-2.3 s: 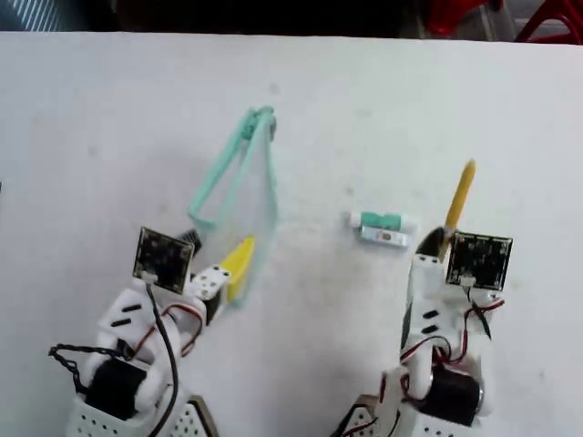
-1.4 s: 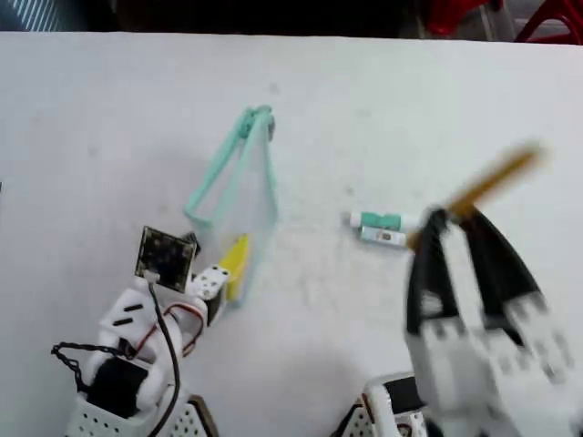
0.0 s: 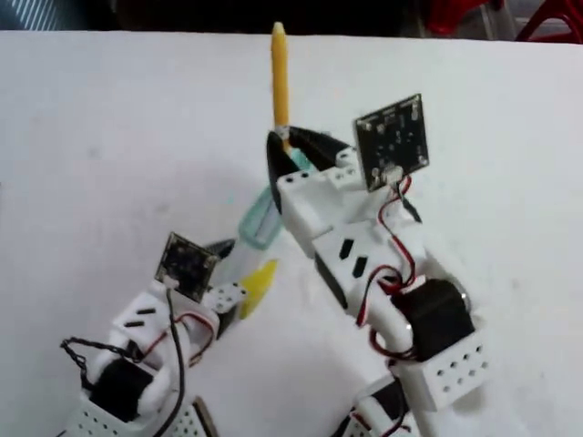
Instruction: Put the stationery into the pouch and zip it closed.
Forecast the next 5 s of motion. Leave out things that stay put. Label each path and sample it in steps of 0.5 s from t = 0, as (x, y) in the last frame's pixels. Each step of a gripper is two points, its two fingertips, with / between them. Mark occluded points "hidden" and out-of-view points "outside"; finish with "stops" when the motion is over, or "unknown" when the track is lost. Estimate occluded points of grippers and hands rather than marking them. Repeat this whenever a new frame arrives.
teal mesh zipper pouch: (270, 217) (265, 210) (261, 208) (263, 207) (260, 207) (256, 207) (253, 205) (248, 201) stops
yellow pen: (281, 92) (243, 133) (229, 157) hidden hidden hidden hidden hidden hidden hidden hidden
left gripper: (240, 239)/(277, 259) (236, 239)/(274, 260) (234, 239)/(271, 262) (236, 237)/(273, 261) (232, 237)/(269, 260) (229, 235)/(267, 259) (224, 233)/(264, 252) (217, 231)/(257, 244) stops
right gripper: (273, 132)/(289, 128) (240, 162)/(256, 157) (230, 183)/(244, 174) (234, 178)/(266, 155) (229, 183)/(267, 152) (224, 187)/(262, 154) (235, 206)/(268, 178) (253, 238)/(276, 219) (256, 253)/(278, 225) (255, 255)/(269, 235) (255, 252)/(266, 239)

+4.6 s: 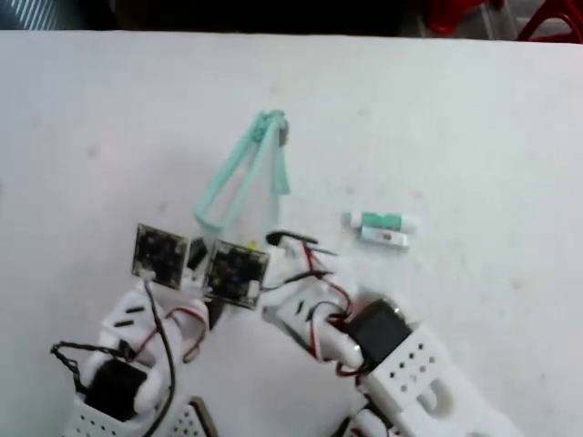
right gripper: (254, 255)/(267, 238) (255, 251)/(266, 240) (265, 238)/(277, 228) (263, 246)/(280, 220) (248, 258)/(266, 235) (247, 259)/(262, 234) (251, 257)/(262, 236) (253, 254)/(261, 242) (264, 238)/(272, 227) (279, 222)/(289, 210) (268, 249)/(292, 207)

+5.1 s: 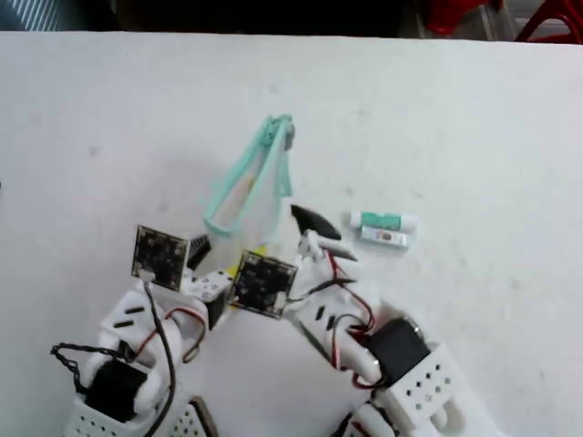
right gripper: (264, 256)/(291, 207) (261, 270)/(265, 239) (265, 264)/(266, 242) (273, 256)/(274, 240) (273, 242)/(277, 229) (266, 225)/(271, 214) (283, 207)/(290, 199) (312, 203)/(320, 193) (397, 204)/(412, 197) (496, 205)/(519, 202) (454, 213)/(477, 201)

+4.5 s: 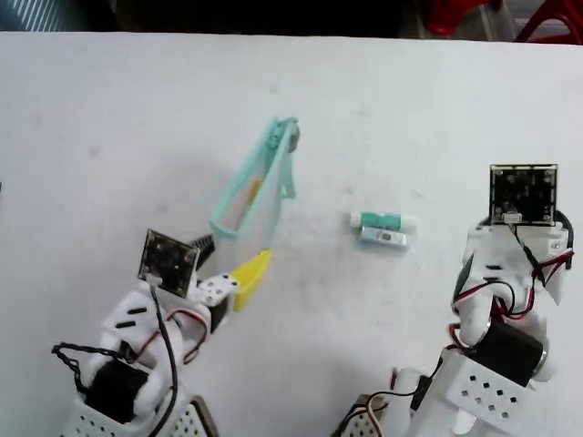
white eraser in pale blue sleeve: (384, 237) (384, 237) (384, 237) (384, 237) hidden hidden hidden hidden hidden (231, 158) hidden
right gripper: (496, 205)/(519, 202) (454, 213)/(477, 201) (411, 221)/(435, 201) (378, 235)/(401, 206) (381, 247)/(394, 220) (381, 244)/(390, 225) (372, 229)/(386, 210) (349, 198)/(368, 182) (304, 172)/(329, 157) (234, 164)/(262, 149) (223, 174)/(254, 154)

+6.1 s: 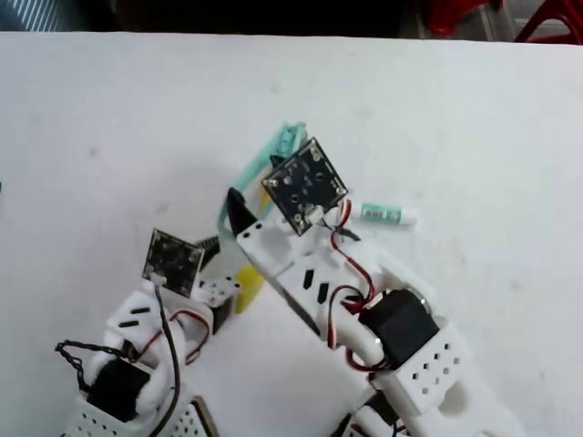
green and white glue stick: (383, 215) (383, 215) hidden (383, 214) (382, 211) (381, 208) (382, 205) (389, 202) (410, 190) (430, 184) (342, 173)
right gripper: (231, 188)/(271, 156) (255, 171)/(297, 137) (359, 140)/(403, 122) (405, 198)/(435, 179) (398, 207)/(423, 188) (391, 216)/(411, 197) (391, 220)/(406, 203) (399, 218)/(412, 202) (426, 208)/(437, 192) (452, 203)/(461, 185) (365, 193)/(380, 170)

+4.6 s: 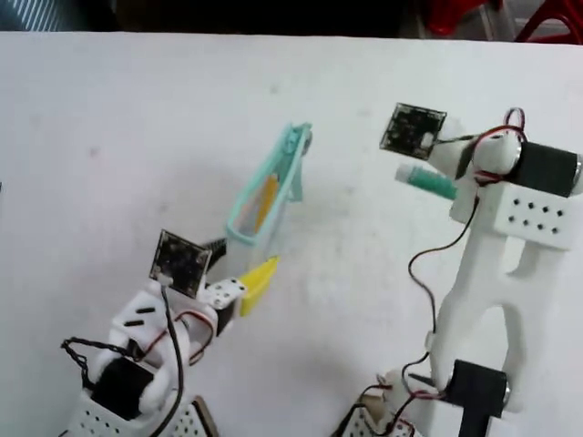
teal mesh zipper pouch: (265, 207) (265, 207) (265, 207) (263, 207) (247, 201) (251, 204) (259, 208) (257, 206) stops
green and white glue stick: (434, 183) (319, 170) (243, 161) (240, 156) (215, 152) (222, 162) (235, 177) (230, 175) (226, 172) hidden hidden
left gripper: (236, 236)/(279, 256) (236, 236)/(280, 255) (236, 236)/(280, 256) (234, 236)/(279, 258) (222, 236)/(270, 259) (227, 237)/(271, 262) (234, 239)/(274, 264) (231, 237)/(272, 259) (227, 236)/(269, 255) stops
right gripper: (456, 202)/(465, 184) (343, 191)/(359, 167) (240, 191)/(272, 174) (238, 184)/(268, 169) (212, 177)/(239, 160) (218, 183)/(243, 166) (234, 191)/(254, 173) (238, 181)/(253, 168) (241, 170)/(251, 163) (189, 108)/(198, 103) (168, 110)/(178, 104)

